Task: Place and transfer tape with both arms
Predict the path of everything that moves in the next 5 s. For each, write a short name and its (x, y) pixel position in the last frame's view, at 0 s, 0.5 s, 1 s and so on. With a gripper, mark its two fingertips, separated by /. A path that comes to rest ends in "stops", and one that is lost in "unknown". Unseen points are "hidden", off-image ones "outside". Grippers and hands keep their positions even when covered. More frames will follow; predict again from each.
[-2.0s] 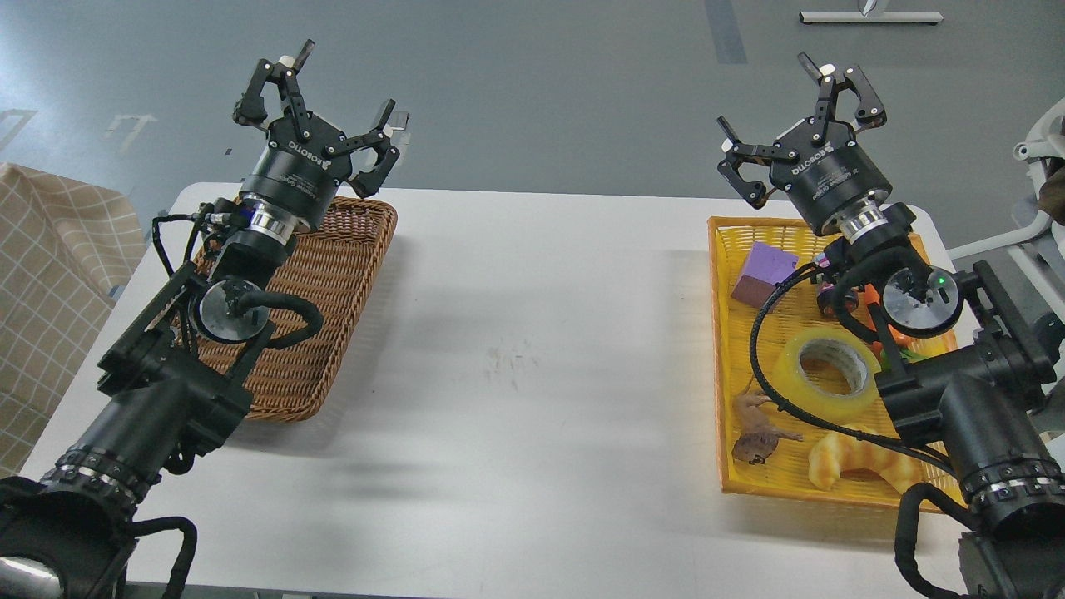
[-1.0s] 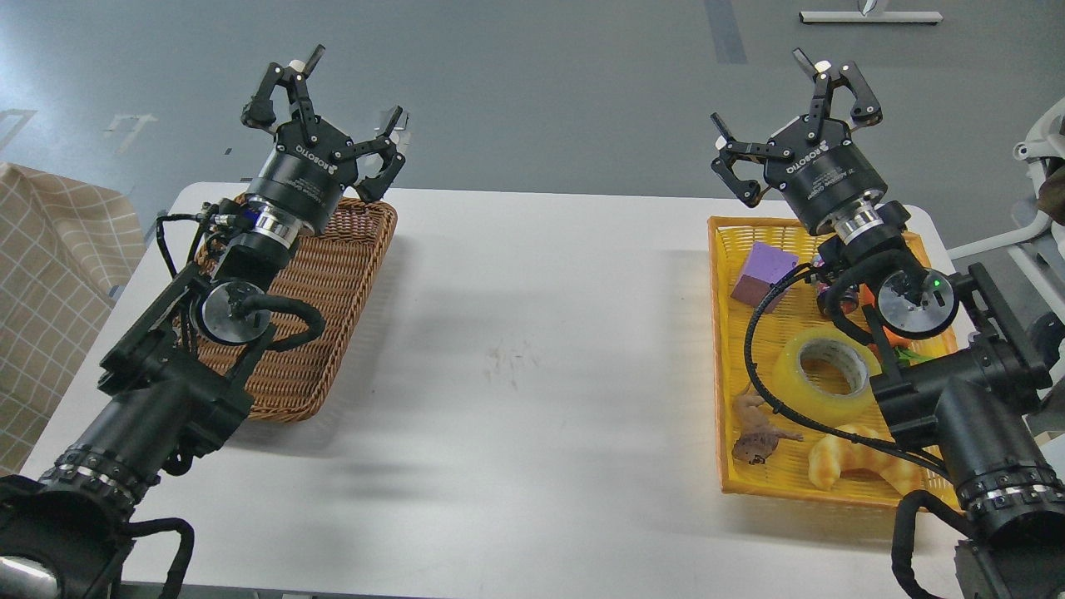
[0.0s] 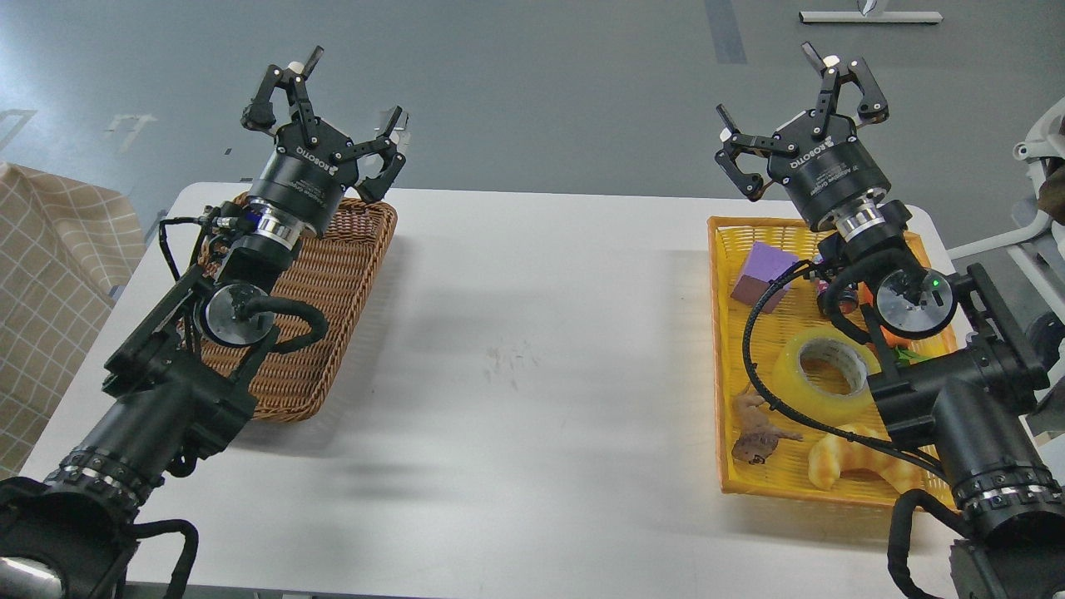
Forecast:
robot's right gripper: (803, 50)/(725, 105) (803, 54)/(726, 109) (802, 63)/(726, 118) (804, 57)/(727, 113) (804, 56)/(727, 112) (758, 92)/(710, 165) (733, 168)/(749, 229) (811, 223)/(853, 264) (851, 294)/(911, 312) (850, 350)/(914, 351) (847, 351)/(893, 351)

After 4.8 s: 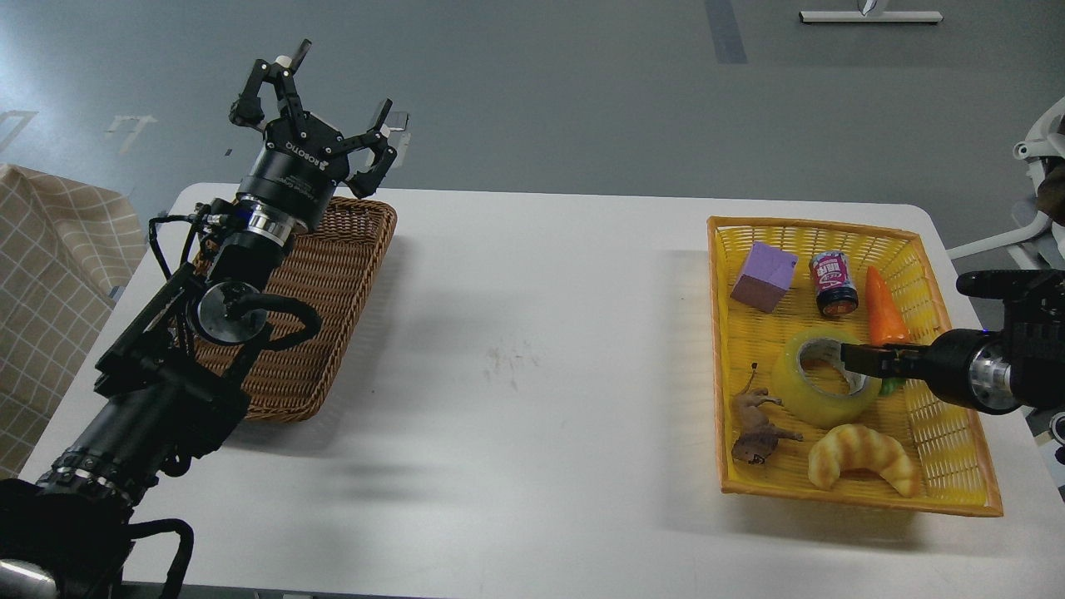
yellow tape roll: (827, 374) (827, 374) (825, 374) (814, 308) (779, 253) (684, 261) (593, 271) (563, 302) (555, 326) (562, 335) (569, 335)
robot's right gripper: (845, 350)/(897, 350) (844, 356)/(880, 357) (855, 371)/(855, 371) (853, 325)/(853, 325) (810, 229)/(810, 229) (702, 220)/(702, 220) (619, 258)/(619, 258) (586, 286)/(586, 286) (568, 313)/(568, 313) (591, 317)/(591, 317) (564, 328)/(620, 307)

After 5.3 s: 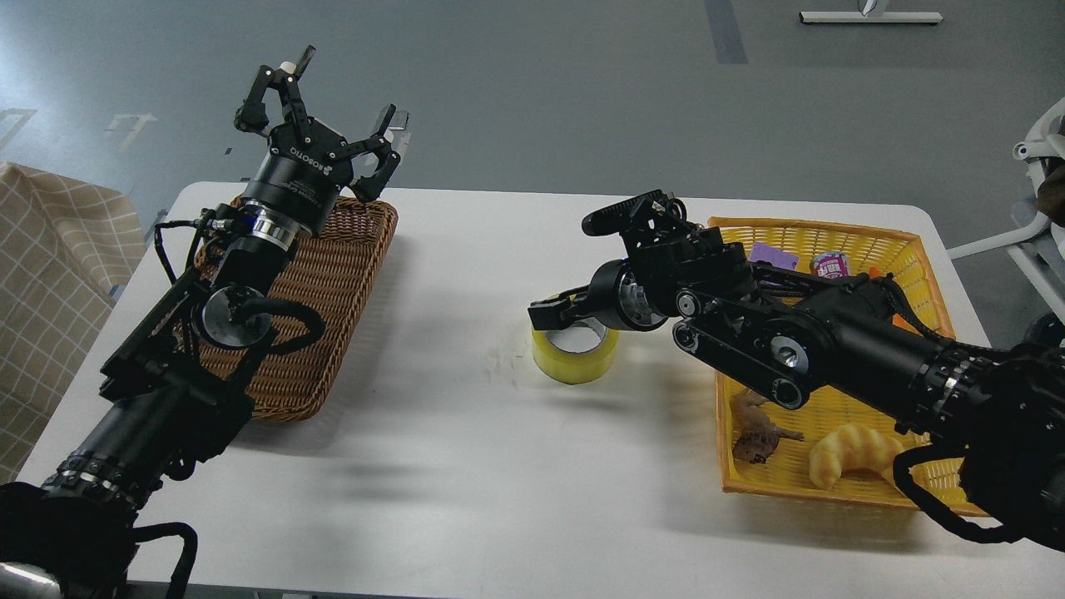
robot's left gripper: (309, 53)/(383, 105) (311, 57)/(384, 109) (308, 57)/(381, 111) (306, 53)/(379, 108) (338, 41)/(399, 105) (425, 43)/(450, 114) (497, 90)/(485, 143) (534, 142)/(494, 160) (549, 126)/(511, 151) (579, 236)/(527, 227) (562, 263)/(507, 240)
robot's right gripper: (545, 315)/(602, 293) (570, 234)/(631, 216) (637, 97)/(690, 122) outside/(751, 76) (869, 15)/(787, 84) (920, 51)/(826, 105) (943, 87)/(848, 133) (940, 100)/(846, 144) (934, 103)/(842, 148) stops

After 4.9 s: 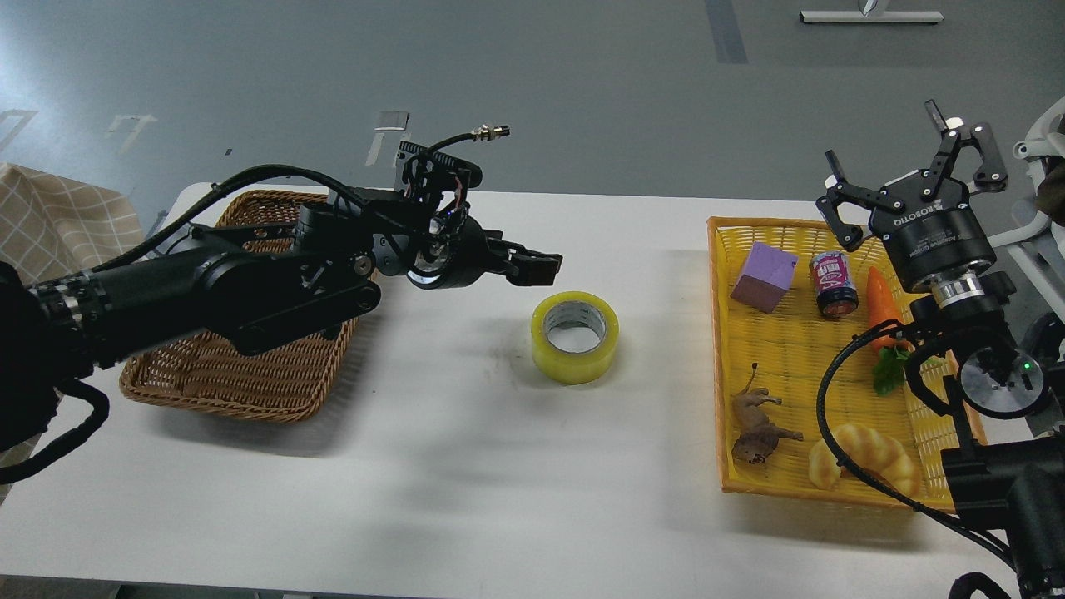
yellow tape roll: (574, 336) (574, 336) (574, 336) (574, 336) (576, 338) (586, 347) (574, 304) (494, 226) (382, 174) (321, 218) (274, 278)
robot's left gripper: (560, 261)/(506, 239) (576, 284)/(520, 258) (574, 310)/(520, 281) (569, 314)/(521, 289) (562, 322)/(538, 308) (563, 323)/(563, 323) (554, 281)/(554, 281) (471, 202)/(471, 202) (346, 150)/(346, 150) (251, 195)/(251, 195) (231, 262)/(231, 262)

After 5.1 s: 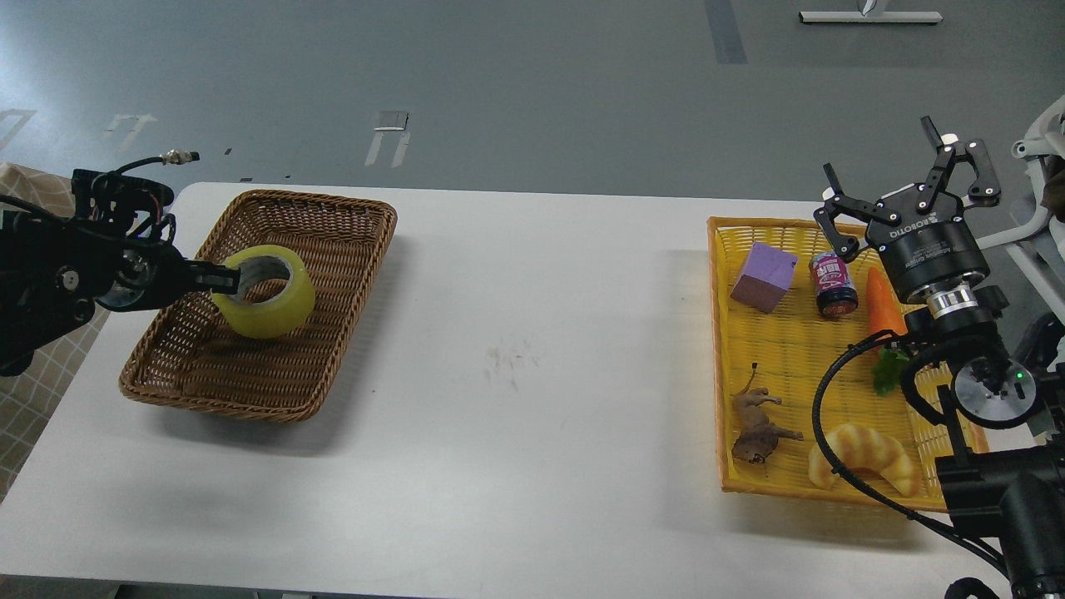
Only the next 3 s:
robot's left gripper: (232, 272)/(232, 272) (231, 290)/(231, 290) (251, 288)/(205, 282) (304, 131)/(255, 155) outside/(354, 30) outside/(452, 69) (423, 44)/(469, 118)
robot's right gripper: (923, 122)/(833, 164) (923, 122)/(833, 164) (924, 122)/(834, 164) (927, 114)/(836, 157) (929, 69)/(834, 117) (880, 29)/(792, 86) (795, 56)/(718, 115)

